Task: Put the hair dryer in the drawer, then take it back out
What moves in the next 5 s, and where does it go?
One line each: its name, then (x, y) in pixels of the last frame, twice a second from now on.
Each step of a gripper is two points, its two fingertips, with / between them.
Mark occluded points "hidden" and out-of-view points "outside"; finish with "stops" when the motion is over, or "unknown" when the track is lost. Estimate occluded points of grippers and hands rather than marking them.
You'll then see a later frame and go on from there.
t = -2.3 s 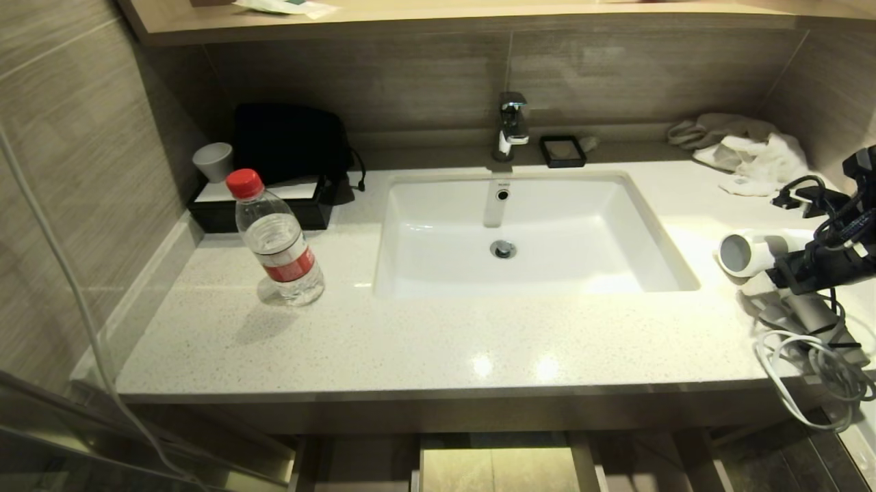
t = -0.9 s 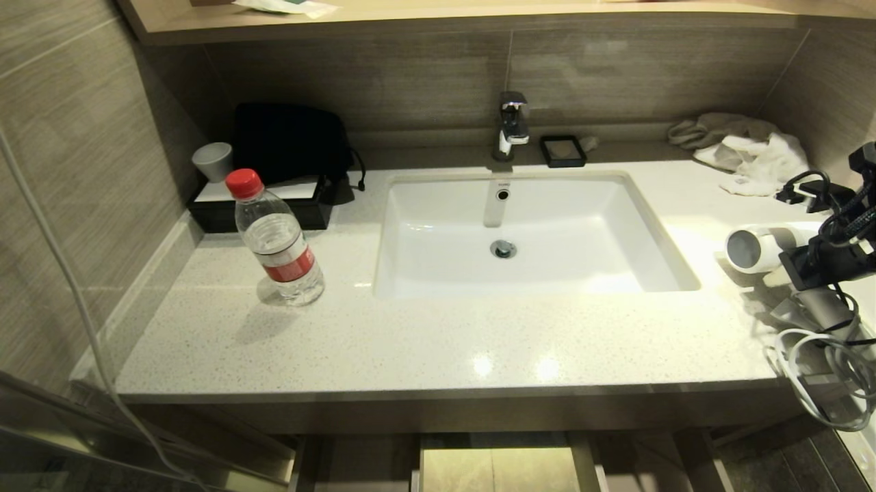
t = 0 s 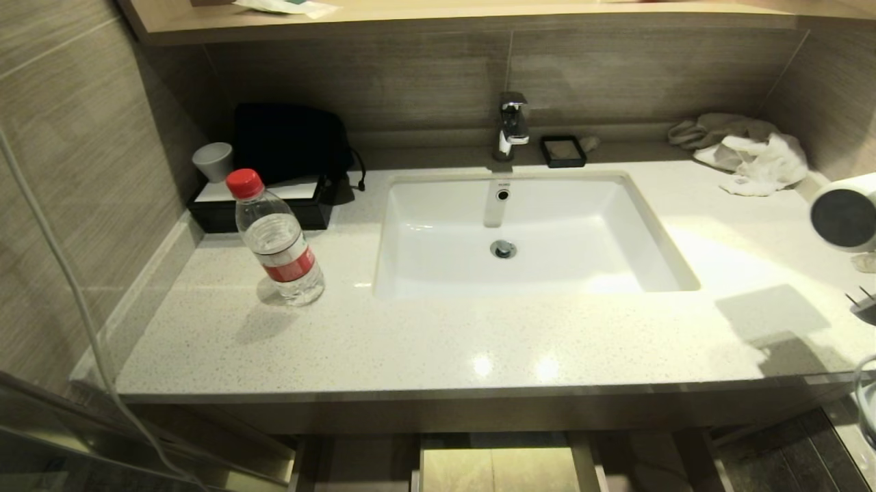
white hair dryer: (856, 239) hidden hidden hidden hidden hidden hidden hidden (868, 349) (863, 354) (864, 373)
robot's right gripper: (852, 259)/outside outside outside outside outside outside outside outside outside outside outside

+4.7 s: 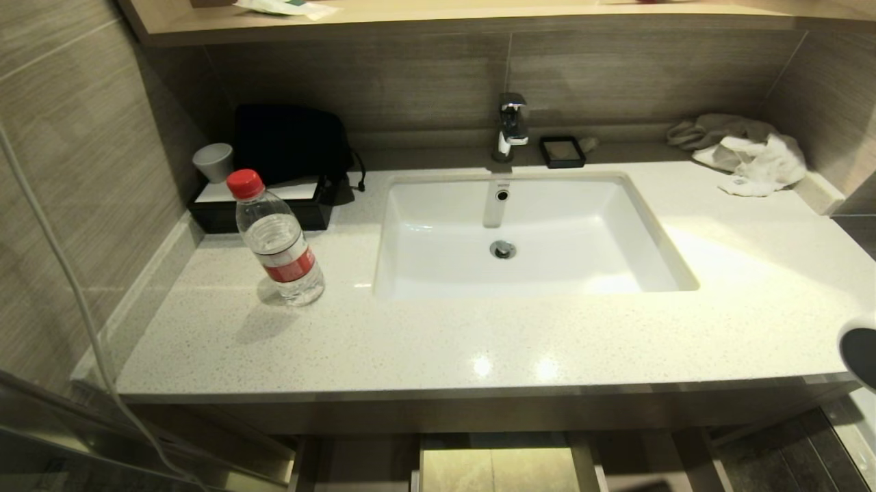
white hair dryer: (861, 355) (864, 373) hidden hidden hidden hidden hidden hidden hidden hidden hidden
wooden drawer: (512, 467) (512, 467) (512, 467) (512, 467) (512, 465) (512, 465) (511, 457) (509, 449) (508, 435) stops

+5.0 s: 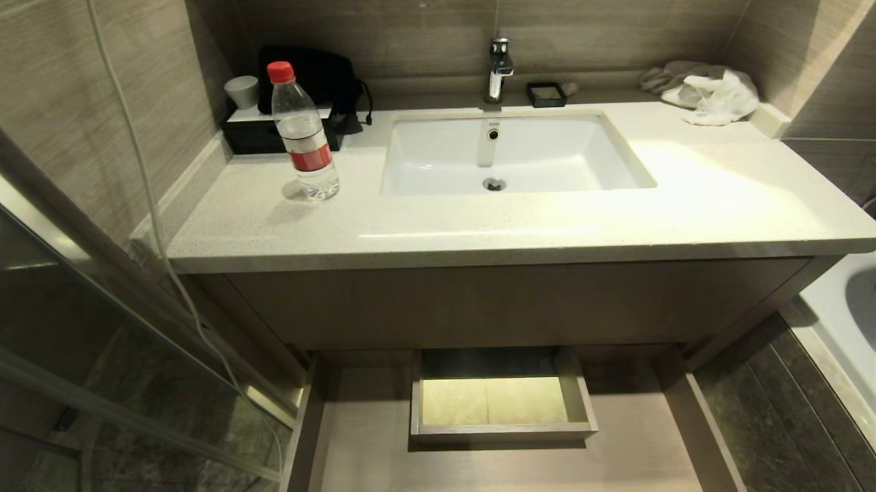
white hair dryer: hidden hidden hidden hidden hidden hidden (856, 348) (843, 323) (805, 338) (765, 357) (741, 371)
wooden drawer: (509, 428) (511, 421) (516, 414) (522, 408) (527, 402) stops
robot's right gripper: outside outside outside outside outside outside (865, 376)/outside (824, 327)/(851, 314) (769, 319)/(791, 308) (731, 337)/(749, 327) (708, 351)/(724, 341)

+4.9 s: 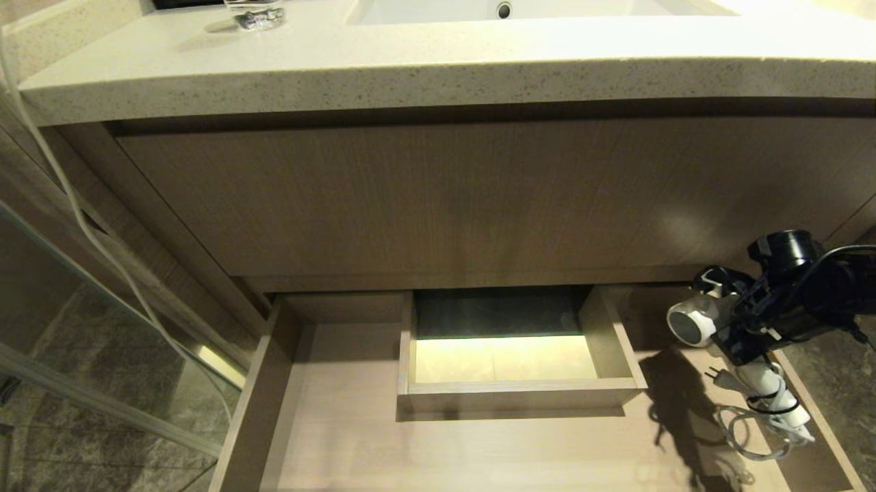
white hair dryer: (743, 369) (728, 382) (714, 389) (700, 394) (695, 395) (695, 395) (695, 395) (695, 395) (695, 395) (695, 395) (684, 371)
robot's right gripper: (711, 350)/(727, 340) (698, 364)/(712, 354) (694, 376)/(708, 367) (682, 381)/(711, 363) (705, 348)/(722, 338) (836, 347)/(838, 346) outside outside outside outside outside

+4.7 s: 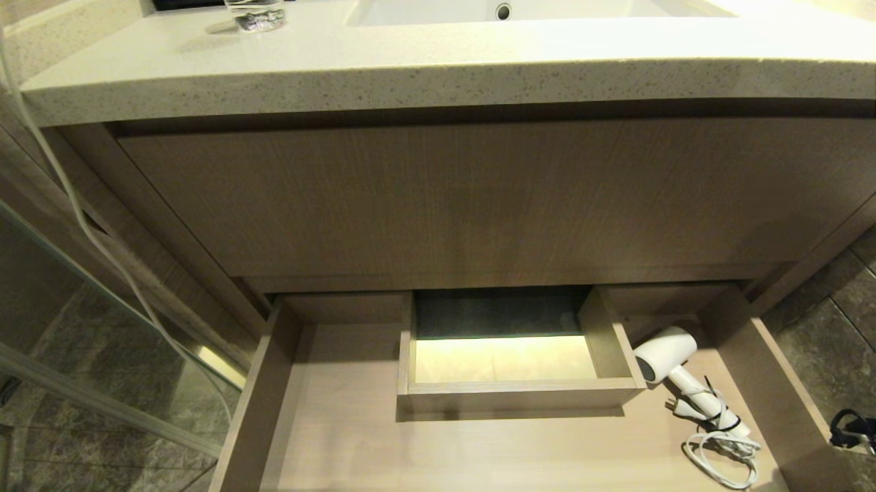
white hair dryer: (695, 395) (678, 359) (660, 323) hidden hidden hidden hidden hidden hidden hidden hidden
wooden drawer: (527, 402) (521, 382) (514, 363) (511, 344) (510, 326) (509, 311) stops
robot's right gripper: outside outside (851, 425)/(853, 424) (813, 322)/(815, 322) (818, 332)/(820, 331) (797, 308)/(798, 307) (722, 309)/(723, 303) (701, 335)/(698, 281) (660, 342)/(650, 278) (632, 326)/(622, 264) (599, 346)/(588, 279)

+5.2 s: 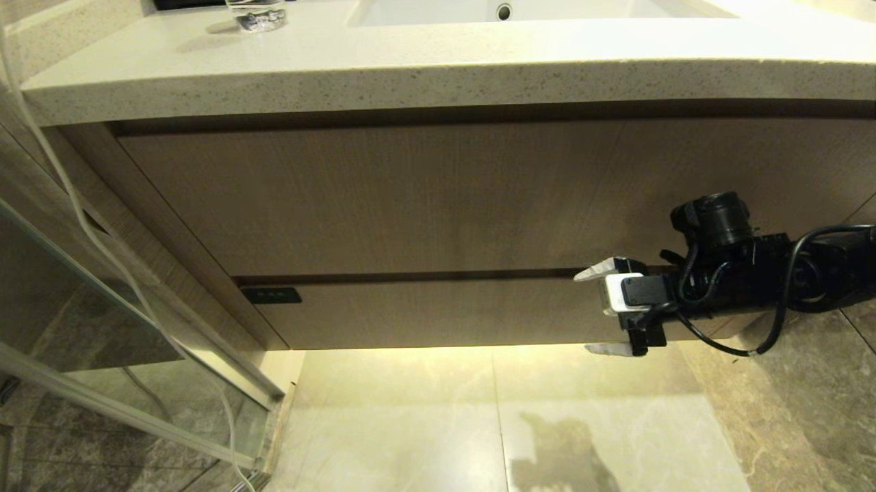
robot's right gripper: (586, 347)/(573, 279) (553, 333)/(544, 268) (550, 338)/(541, 275) (541, 339)/(534, 279) (534, 334)/(530, 276) (530, 333)/(528, 275) (523, 328)/(525, 272) (519, 322)/(523, 268) (517, 328)/(520, 274) (530, 355)/(529, 299) (546, 360)/(543, 300)

